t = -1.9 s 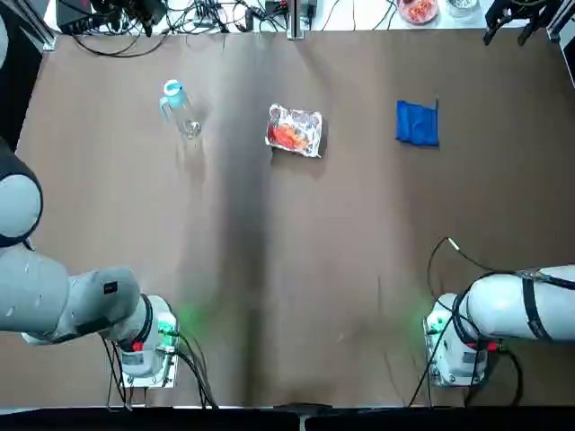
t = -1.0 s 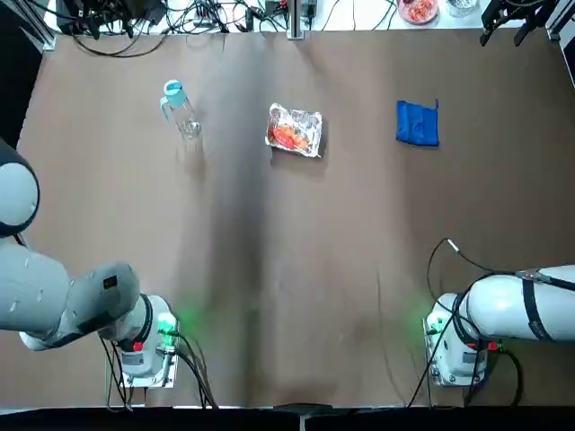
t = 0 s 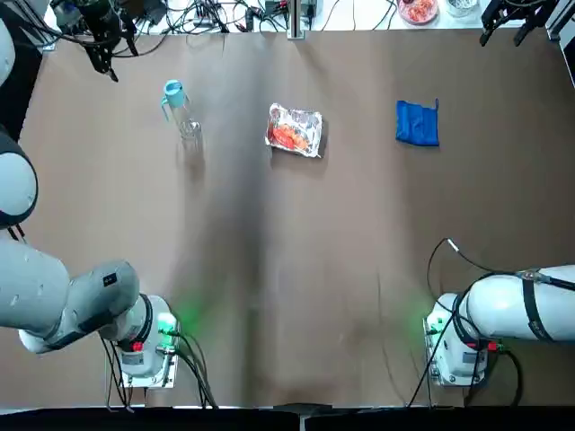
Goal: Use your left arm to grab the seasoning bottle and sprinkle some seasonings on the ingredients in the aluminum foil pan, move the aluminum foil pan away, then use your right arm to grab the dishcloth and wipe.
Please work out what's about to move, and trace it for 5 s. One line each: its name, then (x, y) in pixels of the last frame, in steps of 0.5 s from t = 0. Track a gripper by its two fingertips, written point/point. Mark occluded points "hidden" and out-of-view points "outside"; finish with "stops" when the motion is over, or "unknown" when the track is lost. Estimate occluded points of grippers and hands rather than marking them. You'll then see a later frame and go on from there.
left gripper: (117, 82)/(137, 56) (131, 90)/(144, 64) (145, 97)/(151, 72) (154, 105)/(157, 81) (160, 113)/(162, 89) (163, 120)/(165, 95) (163, 126)/(165, 100) (163, 125)/(165, 101) (164, 125)/(166, 101) (164, 124)/(166, 103) (164, 122)/(165, 108)

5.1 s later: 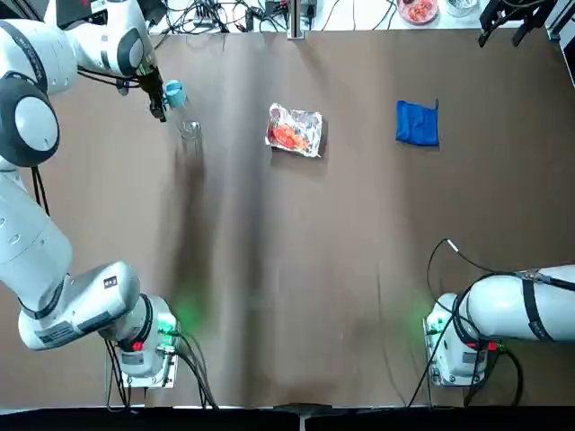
clear seasoning bottle with blue cap: (181, 110) (181, 110) (181, 110) (181, 108) (181, 96) (200, 88) (218, 80) (233, 78) (241, 87) (249, 97) (256, 101)
left gripper: (164, 121)/(165, 109) (164, 120)/(165, 111) (164, 119)/(165, 113) (163, 117)/(165, 112) (163, 106)/(164, 101) (179, 93)/(182, 89) (196, 80)/(199, 77) (212, 75)/(215, 71) (227, 83)/(229, 79) (242, 91)/(244, 88) (255, 97)/(257, 93)

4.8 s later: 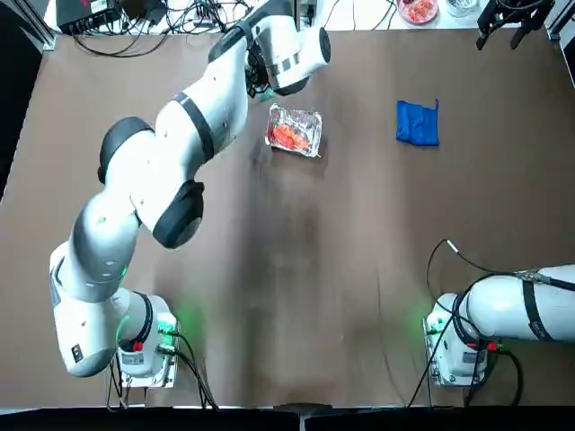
clear seasoning bottle with blue cap: (253, 102) (259, 99) (263, 98) (258, 89) (242, 69) (226, 50) (200, 62) (195, 81) (195, 100) (196, 115) (195, 117)
left gripper: (251, 96)/(252, 92) (261, 97)/(263, 94) (268, 100)/(270, 96) (261, 92)/(263, 88) (234, 71)/(237, 67) (207, 53)/(210, 48) (183, 65)/(186, 61) (178, 85)/(181, 81) (178, 105)/(181, 101) (179, 118)/(182, 113) (178, 122)/(185, 108)
right gripper: (479, 49)/(513, 48) (479, 49)/(513, 48) (479, 49)/(513, 48) (477, 50)/(510, 49) (465, 55)/(497, 54) (453, 61)/(484, 59) (439, 73)/(467, 72) (424, 92)/(450, 92) (412, 108)/(436, 110) (407, 115)/(428, 117) (405, 123)/(424, 124)

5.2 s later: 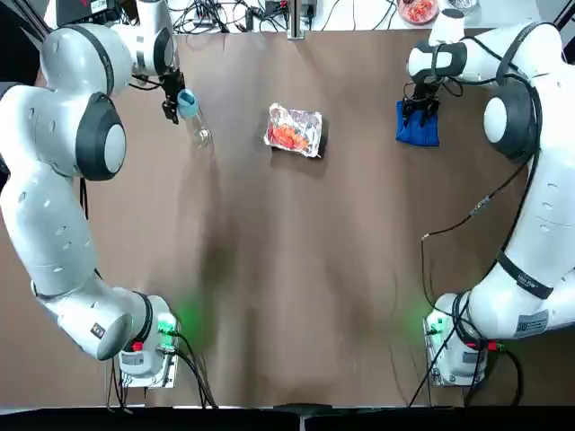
aluminum foil pan with food: (295, 131) (295, 131) (295, 131) (295, 131) (295, 131) (295, 131) (295, 130) (296, 127) (297, 134) (300, 156) (301, 189)
blue dishcloth: (418, 124) (417, 125) (417, 125) (417, 125) (422, 124) (422, 124) (422, 124) (422, 124) (423, 124) (420, 124) (403, 121)
left gripper: (176, 124)/(187, 104) (169, 107)/(178, 83) (154, 84)/(170, 59) (200, 90)/(221, 69) (226, 88)/(251, 73) (245, 110)/(271, 106) (259, 134)/(284, 130) (267, 146)/(284, 142) (272, 153)/(277, 151) (273, 168)/(277, 168) (274, 199)/(278, 199)
right gripper: (404, 126)/(422, 127) (408, 124)/(418, 125) (411, 124)/(415, 125) (411, 124)/(415, 125) (417, 124)/(421, 125) (417, 124)/(421, 125) (417, 124)/(421, 125) (417, 124)/(421, 125) (417, 124)/(422, 125) (416, 123)/(420, 124) (402, 117)/(406, 118)

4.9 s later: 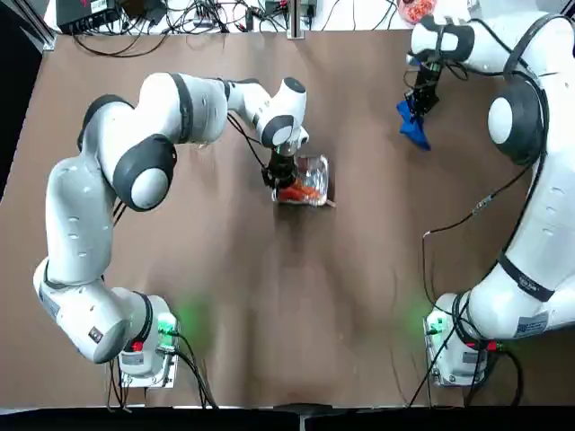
aluminum foil pan with food: (301, 181) (303, 211) (302, 216) stops
blue dishcloth: (413, 123) (376, 115) (343, 121) (328, 130) (311, 140) (297, 149) (307, 150) (313, 148) (302, 152) (309, 150) (330, 142)
left gripper: (274, 191)/(278, 191) (274, 220)/(279, 221) (267, 220)/(285, 224) (256, 176)/(283, 181) (222, 111)/(250, 117) (184, 57)/(214, 64) (145, 35)/(178, 40) (130, 28)/(164, 32) (130, 29)/(164, 34) (128, 28)/(161, 33) (124, 24)/(157, 29)
right gripper: (411, 120)/(416, 121) (376, 108)/(380, 109) (345, 113)/(349, 114) (329, 123)/(334, 124) (311, 133)/(315, 134) (296, 143)/(301, 144) (306, 143)/(310, 144) (311, 142)/(316, 143) (300, 146)/(304, 146) (307, 144)/(311, 145) (327, 135)/(331, 136)

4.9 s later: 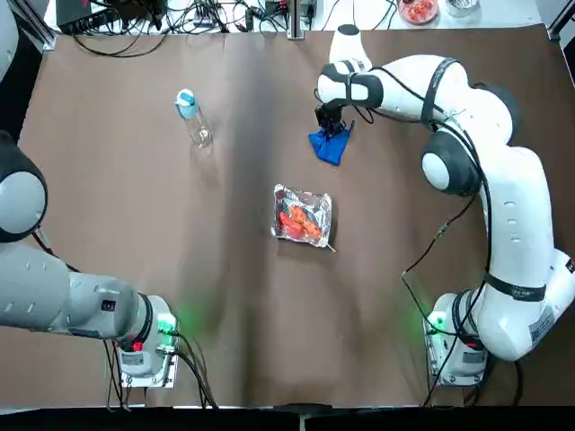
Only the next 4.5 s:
blue dishcloth: (331, 143) (330, 140) (374, 107) (403, 97) (421, 105) (425, 112) (422, 115) stops
right gripper: (327, 136)/(332, 137) (326, 132)/(331, 133) (373, 97)/(377, 98) (402, 89)/(407, 89) (419, 98)/(423, 99) (420, 108)/(427, 108) (410, 102)/(428, 102) (416, 68)/(441, 67) (437, 38)/(466, 36) (449, 30)/(479, 30)

